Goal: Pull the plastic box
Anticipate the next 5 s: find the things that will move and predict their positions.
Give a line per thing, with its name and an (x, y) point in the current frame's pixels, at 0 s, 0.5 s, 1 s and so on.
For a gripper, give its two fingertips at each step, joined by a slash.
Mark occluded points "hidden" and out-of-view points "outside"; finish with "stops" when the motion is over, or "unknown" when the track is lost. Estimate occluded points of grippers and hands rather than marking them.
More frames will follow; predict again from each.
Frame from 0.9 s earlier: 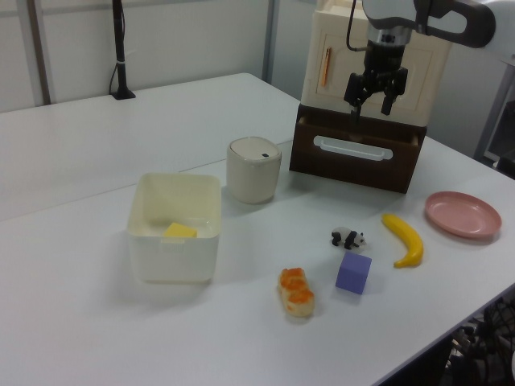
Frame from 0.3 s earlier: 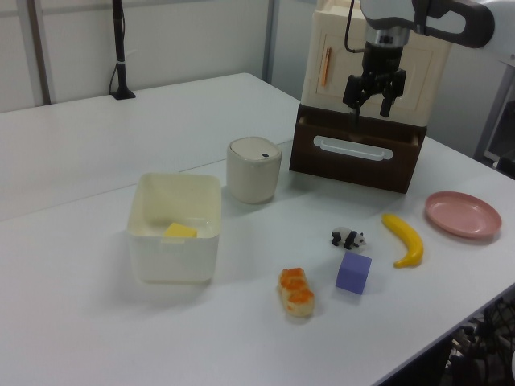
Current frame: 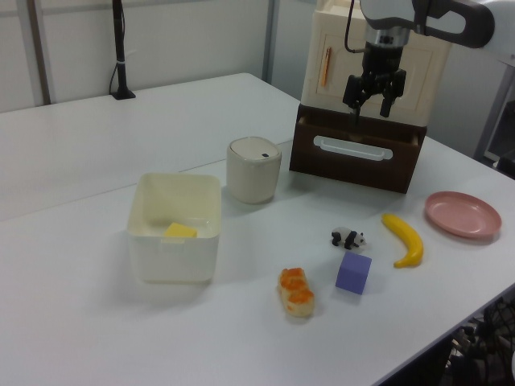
gripper: (384, 117)/(355, 124) (384, 117)/(357, 125) (386, 135)/(363, 144) (389, 153)/(372, 165) (374, 183)/(363, 200) (357, 196)/(350, 214) (345, 214)/(334, 233) (303, 196)/(275, 210) (250, 183)/(223, 198) (229, 191)/(213, 213) (216, 200)/(207, 226)

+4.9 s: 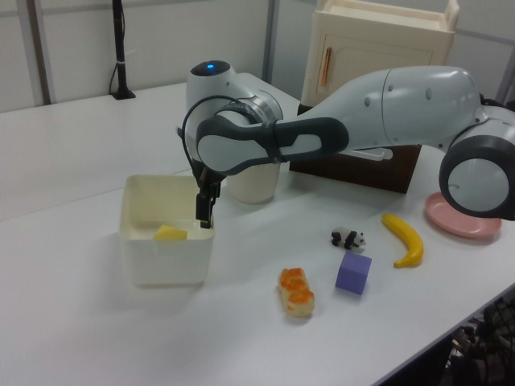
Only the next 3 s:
translucent white plastic box: (167, 229) (174, 230) (177, 231) (182, 229) (190, 228) (193, 226) (194, 225)
gripper: (216, 201)/(206, 226) (222, 179)/(216, 205) (210, 186)/(205, 213) (201, 199)/(197, 227) (245, 202)/(241, 227) (247, 203)/(237, 228) (270, 168)/(249, 190)

